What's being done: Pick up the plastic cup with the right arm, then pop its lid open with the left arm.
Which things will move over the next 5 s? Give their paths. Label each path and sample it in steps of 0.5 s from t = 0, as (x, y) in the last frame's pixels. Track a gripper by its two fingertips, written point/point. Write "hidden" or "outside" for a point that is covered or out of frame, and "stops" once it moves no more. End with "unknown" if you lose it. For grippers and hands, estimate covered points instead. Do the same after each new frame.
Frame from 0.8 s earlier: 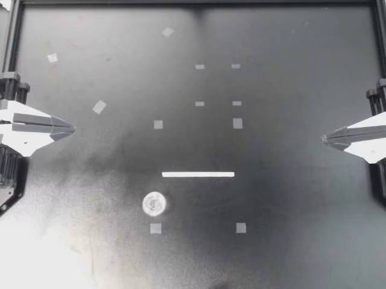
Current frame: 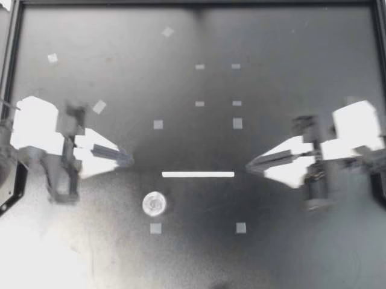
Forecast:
clear plastic cup: (154, 204) (154, 204) (154, 204) (154, 204) (154, 204) (155, 206) (155, 206) (154, 206) (161, 203) (173, 198) (184, 194)
clear round plastic lid: (154, 204) (154, 204) (154, 204) (154, 204) (153, 204) (149, 206) (147, 206) (147, 206) (155, 203) (169, 198) (182, 194)
robot's left gripper: (124, 158)/(124, 158) (140, 189)/(140, 189) (146, 202)/(146, 202) (141, 202)/(141, 202) (142, 203)/(142, 203) (143, 203)/(143, 203) (141, 203)/(141, 203) (141, 203)/(141, 203) (140, 195)/(140, 195) (136, 176)/(134, 179) (161, 183)/(161, 181)
robot's right gripper: (256, 168)/(255, 159) (197, 205)/(197, 173) (177, 216)/(177, 185) (166, 220)/(167, 189) (164, 220)/(166, 189) (159, 221)/(160, 190) (158, 216)/(159, 196) (158, 215)/(159, 198) (167, 209)/(166, 196) (224, 197)/(220, 182) (191, 200)/(188, 185)

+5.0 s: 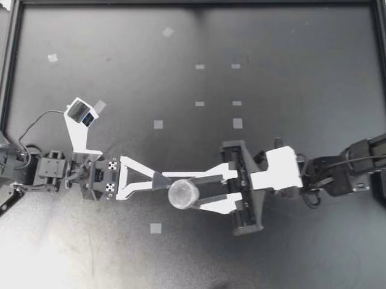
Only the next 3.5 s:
clear plastic cup: (184, 194) (200, 186) (215, 179) (222, 176) (216, 179) (214, 179) stops
clear round plastic lid: (182, 194) (179, 208) (175, 221) (173, 229) stops
robot's left gripper: (161, 183)/(161, 181) (163, 182)/(160, 182) (152, 166)/(147, 202) (154, 159)/(150, 202) stops
robot's right gripper: (191, 200)/(188, 185) (184, 199)/(182, 185) (212, 191)/(211, 177) (217, 185)/(214, 171) (215, 187)/(212, 172) stops

